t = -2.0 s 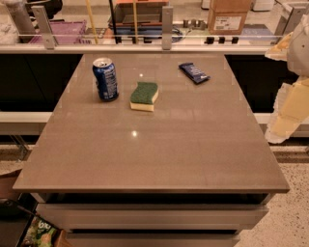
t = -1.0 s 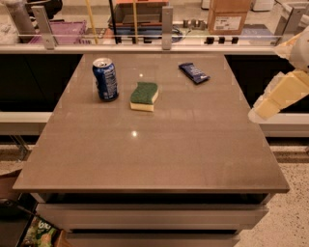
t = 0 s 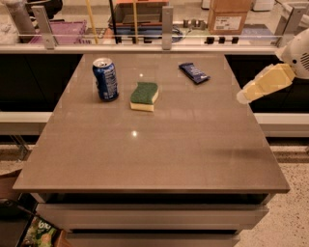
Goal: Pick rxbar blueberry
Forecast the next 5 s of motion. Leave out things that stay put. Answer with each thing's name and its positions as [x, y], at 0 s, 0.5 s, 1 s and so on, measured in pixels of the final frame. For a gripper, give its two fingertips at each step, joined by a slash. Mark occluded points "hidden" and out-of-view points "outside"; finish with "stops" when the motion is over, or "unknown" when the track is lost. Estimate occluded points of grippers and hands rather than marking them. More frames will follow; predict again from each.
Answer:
robot gripper: [240, 98]/[277, 52] [235, 92]/[275, 52] [227, 89]/[272, 53] [222, 85]/[265, 53] [213, 84]/[255, 55] [212, 83]/[252, 56] [207, 83]/[246, 58] [202, 83]/[239, 60] [195, 82]/[231, 60] [187, 81]/[222, 61] [184, 82]/[218, 63]

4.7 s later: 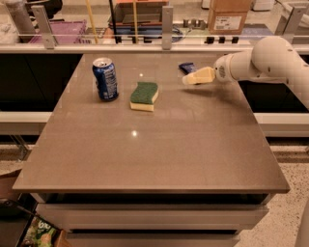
blue rxbar blueberry snack bar: [194, 73] [194, 73] [194, 73] [194, 73] [193, 73] [196, 72] [197, 71] [199, 66] [201, 60] [202, 52] [204, 42]
robot gripper: [185, 81]/[219, 61] [183, 83]/[217, 64] [182, 82]/[214, 65] [185, 80]/[211, 65] [188, 77]/[206, 66] [193, 75]/[202, 68] [195, 74]/[200, 68] [197, 69]/[202, 63] [199, 63]/[204, 57] [201, 55]/[205, 49] [203, 45]/[208, 40]

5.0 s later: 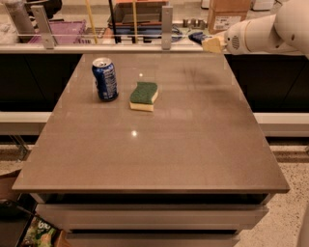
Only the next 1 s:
blue rxbar blueberry snack bar: [204, 42] [206, 31] [208, 21]
robot gripper: [203, 45]/[208, 40] [206, 35]/[210, 30] [207, 26]/[211, 20]

